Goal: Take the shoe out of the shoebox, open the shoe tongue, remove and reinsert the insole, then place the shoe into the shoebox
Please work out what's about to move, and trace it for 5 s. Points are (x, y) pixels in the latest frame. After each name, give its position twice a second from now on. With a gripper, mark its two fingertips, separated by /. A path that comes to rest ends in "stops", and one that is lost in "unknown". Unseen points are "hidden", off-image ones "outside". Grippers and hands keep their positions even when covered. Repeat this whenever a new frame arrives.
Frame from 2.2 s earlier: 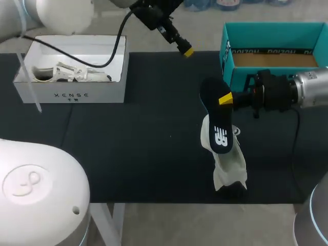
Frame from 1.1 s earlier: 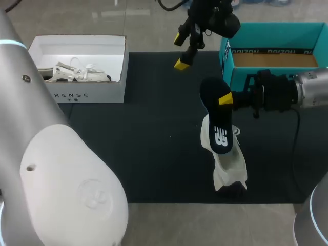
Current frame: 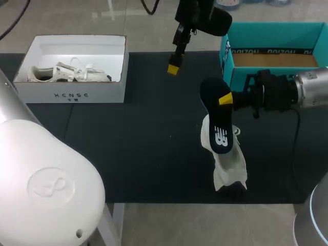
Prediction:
robot's left gripper: (178, 54)/(172, 71) (178, 58)/(172, 75) (178, 58)/(171, 75) (198, 62)/(184, 82) (210, 65)/(184, 85) (214, 68)/(184, 83) (219, 67)/(190, 83) (219, 67)/(190, 83) (220, 66)/(191, 83) (209, 79)/(178, 95) (183, 88)/(158, 108)

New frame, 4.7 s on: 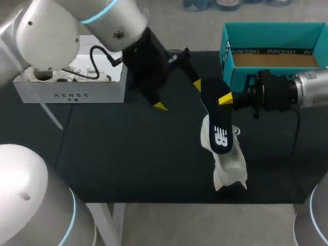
black insole with white logo: (217, 114) (217, 114) (217, 114) (217, 114) (217, 114) (217, 114) (217, 114) (217, 114) (217, 114) (217, 116) (212, 120)
robot's left gripper: (199, 89)/(169, 106) (179, 86)/(159, 108) (189, 89)/(178, 113) (196, 100)/(188, 124) (206, 99)/(199, 122) (218, 98)/(211, 116) (212, 101)/(207, 117) (211, 102)/(208, 114) (213, 107)/(213, 108) (213, 108)/(212, 109) (206, 112)/(205, 113)
robot's right gripper: (219, 103)/(220, 104) (219, 103)/(220, 104) (219, 103)/(220, 104) (219, 103)/(220, 104) (219, 103)/(220, 104) (219, 103)/(220, 104) (219, 103)/(220, 104) (219, 103)/(220, 104) (219, 103)/(220, 104) (220, 100)/(220, 106) (250, 96)/(253, 110)

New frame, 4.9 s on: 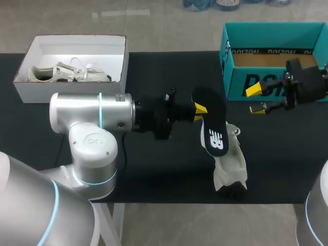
black insole with white logo: (212, 120) (213, 121) (214, 119) (219, 116) stops
robot's left gripper: (207, 112)/(206, 113) (206, 113)/(206, 114) (208, 112)/(208, 113) (213, 107)/(212, 108) stops
robot's right gripper: (245, 95)/(248, 109) (258, 96)/(262, 106) (263, 109)/(270, 114) (277, 129)/(287, 127) (297, 145)/(305, 137) (301, 149)/(311, 143) (301, 150)/(311, 143) (301, 150)/(311, 143) (301, 150)/(310, 143) (310, 141)/(320, 132) outside

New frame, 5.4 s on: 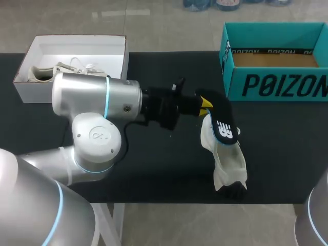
black insole with white logo: (219, 116) (221, 133) (225, 140) (233, 150) (240, 156) (241, 162) (236, 168) (237, 170) (231, 168) (230, 160) (231, 161)
robot's left gripper: (211, 107)/(211, 108) (212, 125)/(211, 126) (214, 133)/(214, 134) (227, 139)/(226, 141) (237, 151)/(237, 152) (235, 154)/(234, 156) (229, 160)/(229, 161) (233, 163)/(232, 165) (225, 163)/(225, 164) (225, 153)/(224, 155) (227, 151)/(225, 155)

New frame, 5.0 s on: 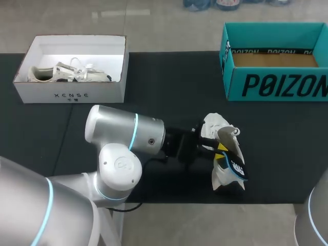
black insole with white logo: (231, 161) (232, 159) (229, 154) (228, 151) (228, 151) (228, 149) (225, 145) stops
robot's left gripper: (227, 151)/(225, 155) (231, 155)/(230, 158) (228, 157)/(227, 158) (227, 150)/(226, 153) (230, 149)/(227, 155) (228, 158)/(227, 159) (224, 151)/(224, 151) (229, 144)/(223, 154) (228, 151)/(224, 158) (223, 152)/(222, 153) (228, 147)/(225, 151)

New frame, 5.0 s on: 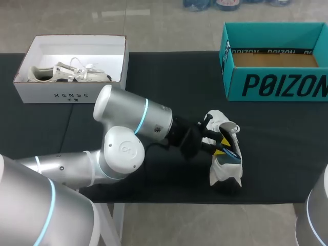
robot's left gripper: (228, 147)/(225, 151) (229, 154)/(227, 157) (225, 156)/(225, 156) (228, 155)/(228, 155) (227, 151)/(218, 162) (226, 139)/(207, 158) (229, 141)/(203, 152) (231, 145)/(203, 150) (223, 155)/(217, 156) (221, 159)/(221, 159) (226, 167)/(226, 167)

